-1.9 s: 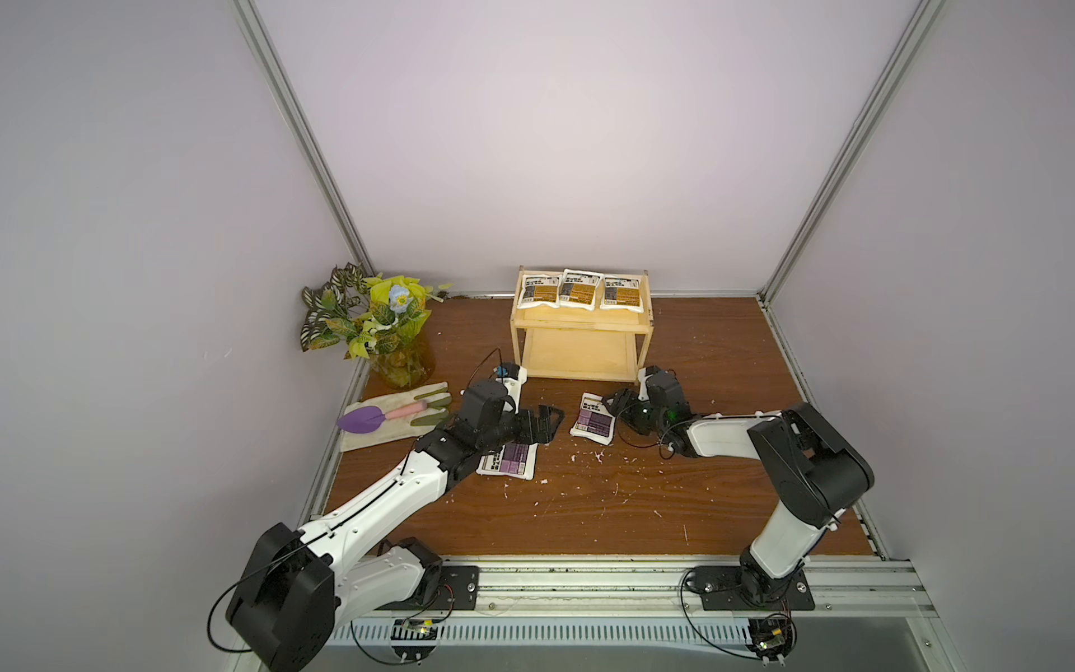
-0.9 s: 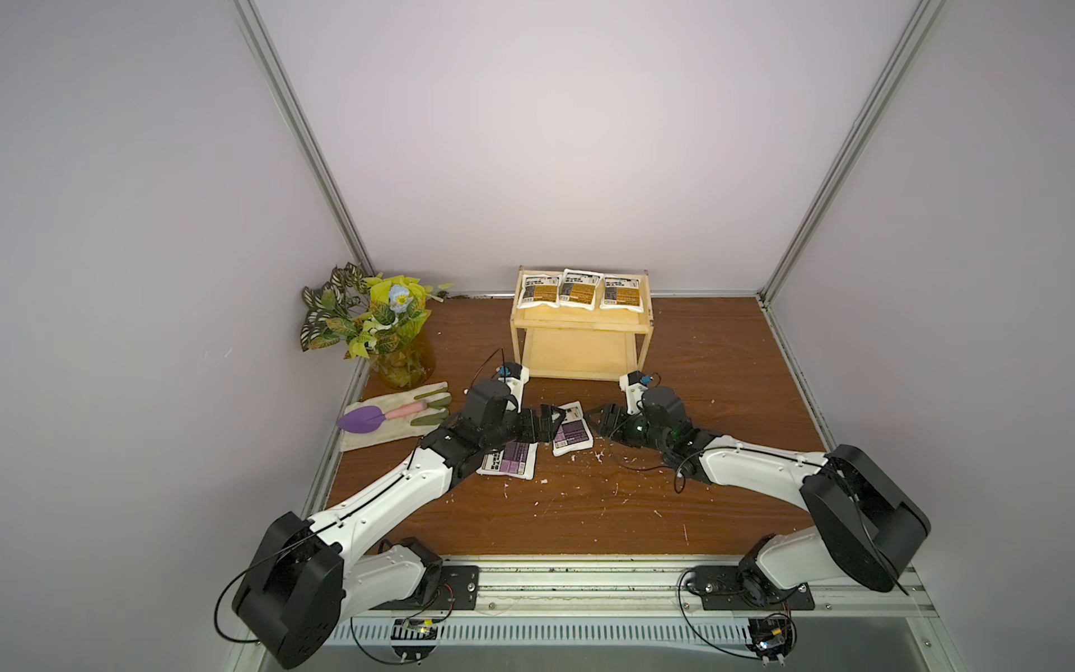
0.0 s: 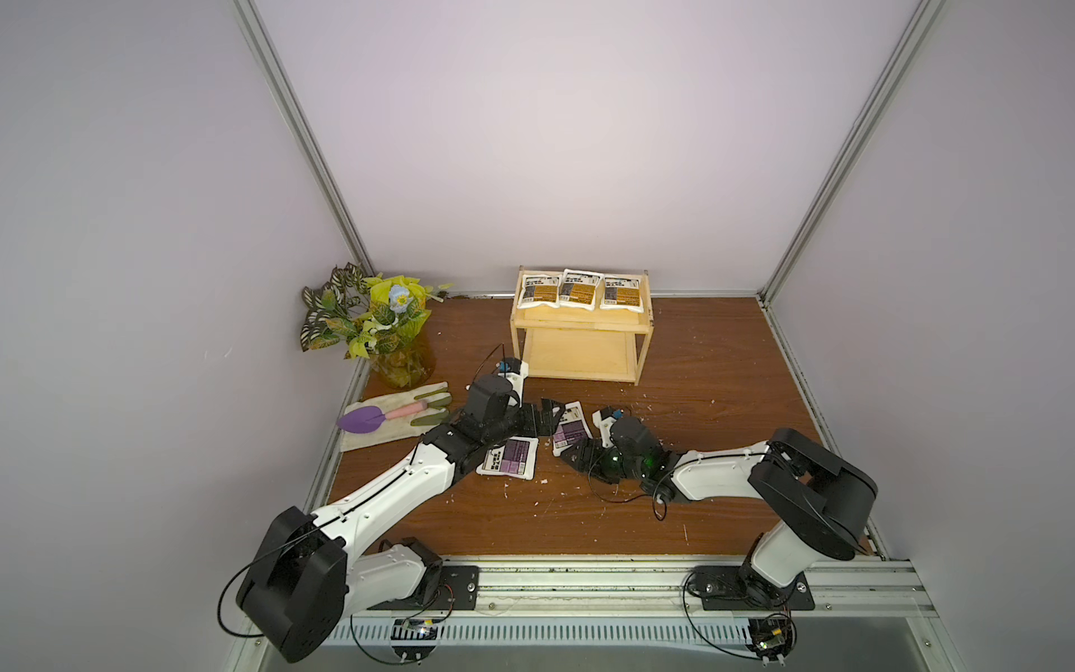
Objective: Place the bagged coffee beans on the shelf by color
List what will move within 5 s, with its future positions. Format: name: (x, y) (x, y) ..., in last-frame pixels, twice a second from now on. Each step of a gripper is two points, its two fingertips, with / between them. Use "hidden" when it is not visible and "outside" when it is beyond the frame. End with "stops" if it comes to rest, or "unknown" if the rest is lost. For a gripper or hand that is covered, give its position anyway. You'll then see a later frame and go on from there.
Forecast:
robot's left gripper: (529, 406)/(565, 407) (529, 408)/(565, 410) (528, 414)/(563, 416) (534, 413)/(567, 414) (536, 417)/(568, 417) (536, 415)/(568, 416) (535, 412)/(568, 414) (531, 409)/(565, 410) (514, 389)/(549, 387) (512, 389)/(547, 386) (528, 409)/(561, 409)
robot's right gripper: (560, 453)/(575, 461) (572, 428)/(584, 439) (577, 422)/(588, 434) (574, 424)/(581, 436) (572, 423)/(578, 434) (573, 425)/(578, 434) (576, 431)/(577, 433) (580, 436)/(580, 436) (578, 430)/(578, 430) (573, 415)/(573, 415) (584, 451)/(584, 451)

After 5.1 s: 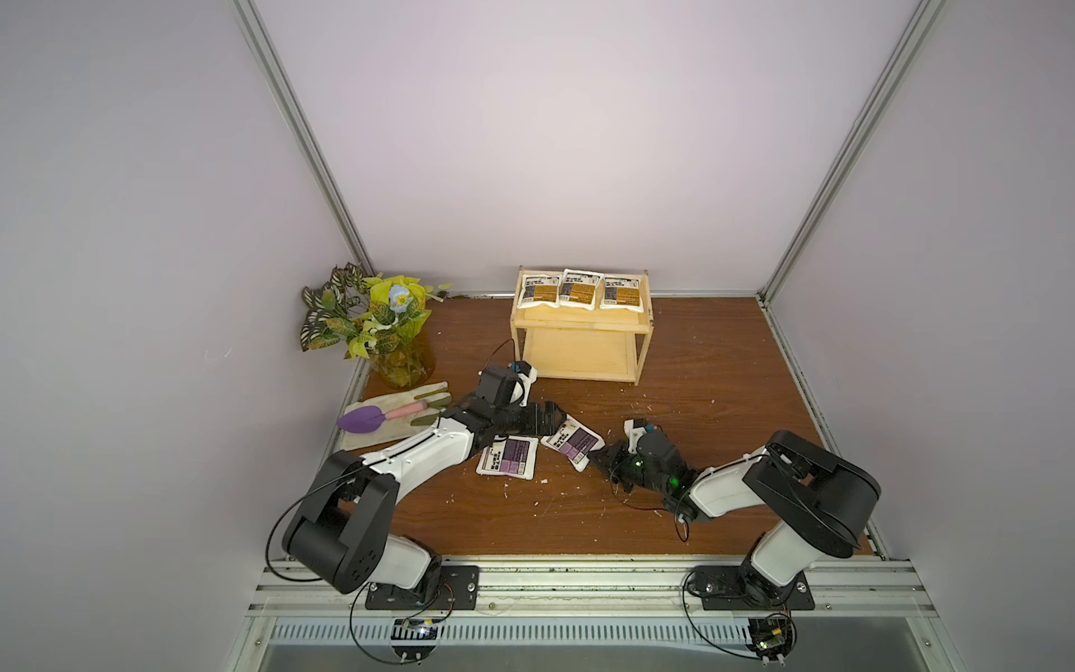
purple coffee bag: (574, 442) (576, 444) (577, 439) (577, 435) (574, 420) (560, 378) (558, 361) (555, 353) stops
robot's left gripper: (532, 415)/(565, 416) (541, 428)/(573, 429) (551, 429)/(582, 431) (550, 428)/(582, 429) (518, 372)/(553, 369) (482, 366)/(514, 350) (487, 370)/(517, 355) stops
robot's right gripper: (586, 454)/(587, 454) (585, 450)/(590, 457) (579, 442)/(584, 450) (583, 447)/(584, 448) (578, 430)/(578, 430) (555, 377)/(555, 378) (552, 354)/(552, 354) (549, 347)/(550, 356) (537, 344)/(541, 359) (528, 360)/(535, 374) (555, 378)/(564, 391)

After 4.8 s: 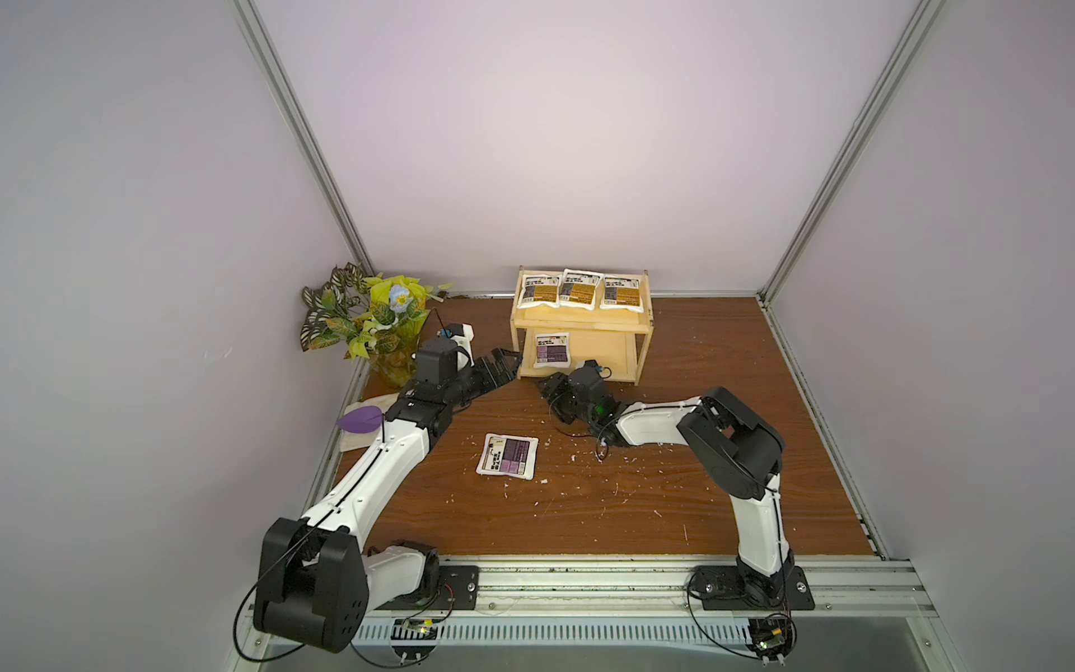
purple coffee bag: (507, 457) (507, 457) (507, 457) (507, 457) (507, 457) (507, 457) (507, 457) (507, 457) (510, 456) (531, 443) (536, 440)
robot's left gripper: (491, 371)/(520, 356) (490, 375)/(521, 362) (492, 383)/(522, 371) (492, 385)/(522, 372) (492, 385)/(522, 372) (491, 384)/(521, 371) (483, 405)/(514, 391) (467, 452)/(500, 432) (477, 469)/(510, 449) (511, 466)/(543, 450) (501, 457)/(533, 441)
robot's right gripper: (537, 378)/(546, 392) (569, 362)/(578, 376) (569, 355)/(576, 367) (565, 350)/(571, 362) (559, 348)/(565, 359) (553, 359)/(560, 372) (557, 383)/(565, 394) (559, 418)/(571, 424) (562, 437)/(574, 442) (571, 441)/(581, 448) (560, 435)/(572, 440)

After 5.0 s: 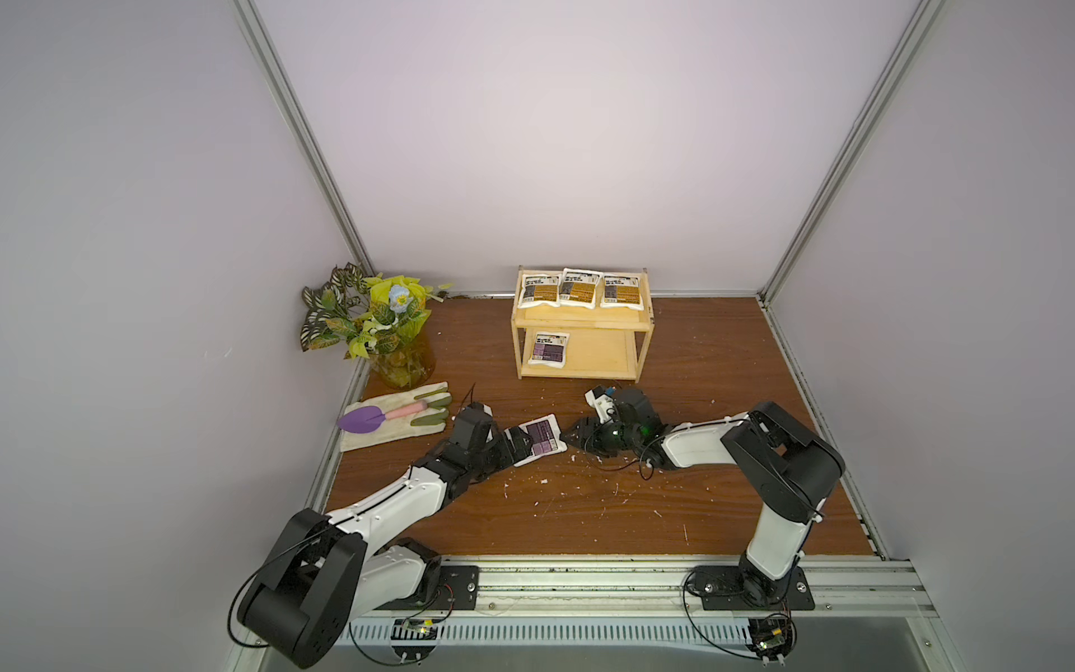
purple coffee bag: (536, 440) (537, 438) (544, 435) (554, 444) (581, 418) (601, 379) (613, 369) (607, 364) (598, 359) stops
robot's left gripper: (501, 457)/(533, 441) (510, 444)/(542, 430) (518, 436)/(549, 423) (521, 426)/(552, 414) (521, 393)/(554, 384) (527, 387)/(557, 375) (531, 385)/(560, 372) stops
robot's right gripper: (560, 435)/(572, 440) (551, 431)/(561, 435) (554, 434)/(558, 439) (566, 446)/(566, 447) (591, 426)/(591, 427) (607, 382)/(607, 383) (611, 373)/(611, 374) (603, 366)/(602, 368) (595, 352)/(593, 361) (593, 346)/(591, 362) (584, 346)/(584, 365)

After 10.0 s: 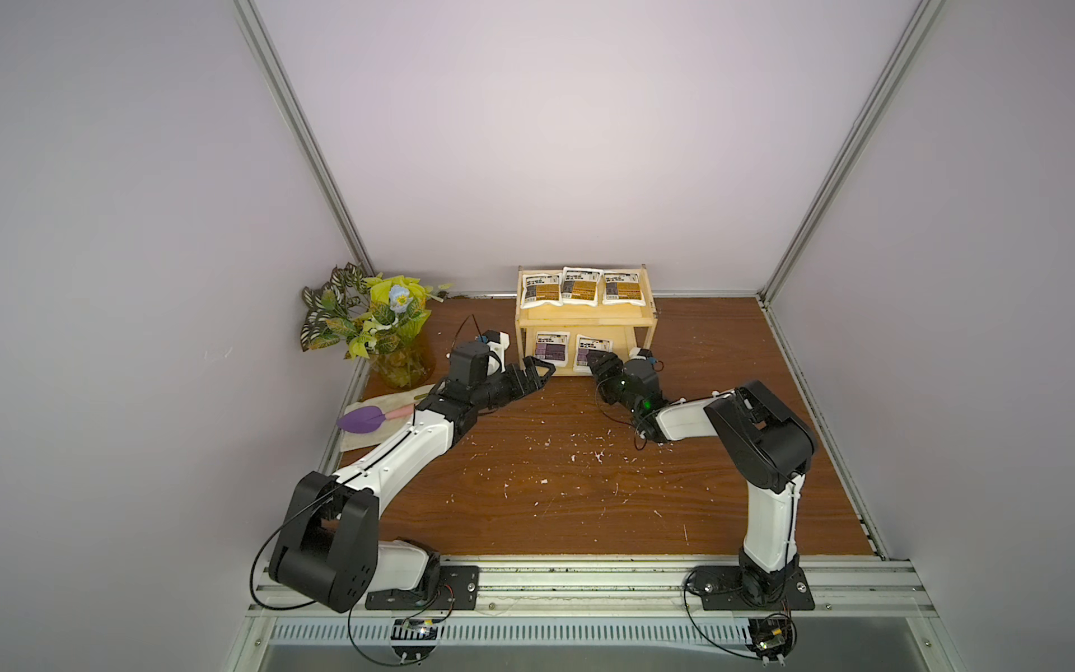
robot's right gripper: (589, 352)/(594, 368) (591, 357)/(597, 373) (587, 349)/(593, 365) (587, 344)/(593, 361) (589, 341)/(595, 357) (593, 342)/(602, 355) (597, 354)/(612, 363) (592, 350)/(607, 359) (593, 351)/(608, 362) (599, 345)/(611, 358) (608, 345)/(618, 358)

